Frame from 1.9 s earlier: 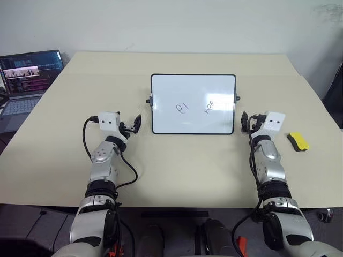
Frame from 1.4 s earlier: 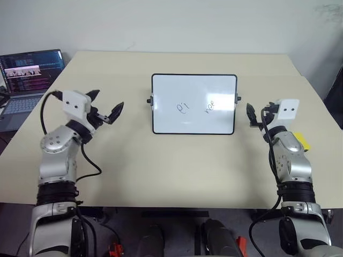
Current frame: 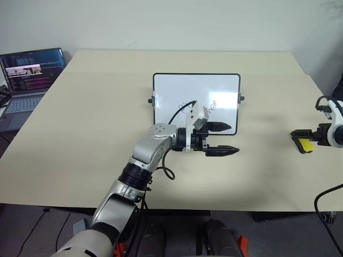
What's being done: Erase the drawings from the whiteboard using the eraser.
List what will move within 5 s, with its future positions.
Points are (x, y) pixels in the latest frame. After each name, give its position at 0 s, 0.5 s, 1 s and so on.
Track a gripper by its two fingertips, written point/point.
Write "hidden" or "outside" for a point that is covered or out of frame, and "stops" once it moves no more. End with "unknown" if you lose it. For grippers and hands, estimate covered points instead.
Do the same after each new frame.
yellow and black eraser: (303, 143) (303, 143) (304, 143) (270, 127) (214, 103) (189, 96) (180, 112) (188, 108) (187, 114) (190, 107) (184, 109)
left gripper: (232, 127)/(240, 150) (231, 128)/(239, 151) (230, 129)/(239, 151) (203, 121)/(213, 141) (162, 109)/(176, 126) (148, 108)/(163, 124) (150, 111)/(164, 127) stops
right gripper: (290, 133)/(292, 137) (295, 138)/(295, 141) (298, 142)/(298, 143) (265, 128)/(266, 126) (209, 105)/(214, 100) (185, 99)/(192, 93) (177, 115)/(183, 109) (184, 110)/(191, 105) (184, 117)/(191, 111) (186, 110)/(193, 104) (180, 112)/(187, 106)

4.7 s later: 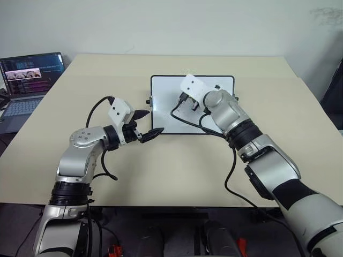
yellow and black eraser: (195, 96) (182, 112) (189, 105) (188, 112) (195, 115) (230, 92) (243, 87) (250, 86) (241, 87) (232, 89) (226, 90)
left gripper: (150, 111)/(164, 128) (150, 111)/(164, 128) (151, 111)/(165, 128) (151, 111)/(165, 128) (151, 111)/(165, 128) (125, 95)/(140, 115) (122, 95)/(137, 116) (122, 95)/(136, 116) (126, 96)/(140, 116) (133, 96)/(146, 117) (138, 98)/(151, 119)
right gripper: (191, 99)/(198, 93) (179, 115)/(186, 109) (185, 108)/(192, 101) (184, 115)/(190, 108) (192, 118)/(198, 111) (229, 97)/(235, 88) (240, 94)/(247, 82) (244, 93)/(254, 81) (237, 94)/(245, 82) (228, 95)/(236, 84) (223, 95)/(230, 86)

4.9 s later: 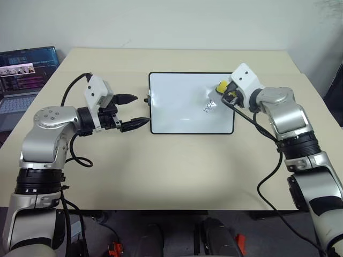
yellow and black eraser: (226, 90) (225, 89) (224, 89) (216, 99) (212, 108) (208, 116) (210, 115) (222, 88) (241, 93) (251, 103) (277, 108)
right gripper: (223, 95)/(230, 86) (222, 94)/(229, 85) (220, 92)/(227, 85) (212, 102)/(220, 96) (208, 110)/(216, 105) (204, 119)/(212, 113) (206, 117)/(213, 112) (217, 93)/(226, 83) (237, 99)/(246, 88) (247, 110)/(256, 99) (276, 113)/(281, 106)

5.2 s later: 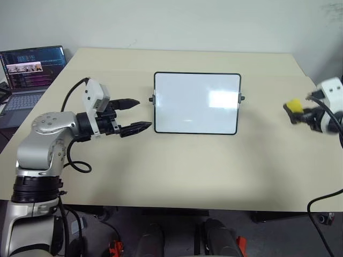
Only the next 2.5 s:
yellow and black eraser: (294, 111) (303, 141) (305, 149) (296, 147) (294, 145) hidden
left gripper: (140, 102)/(152, 123) (196, 124)/(201, 148) (214, 133)/(218, 158) (202, 125)/(208, 147) (148, 89)/(165, 105) (98, 105)/(122, 112)
right gripper: (294, 116)/(297, 111) (298, 142)/(299, 141) (301, 149)/(301, 150) (289, 141)/(292, 142) (277, 110)/(289, 105) (257, 106)/(262, 111)

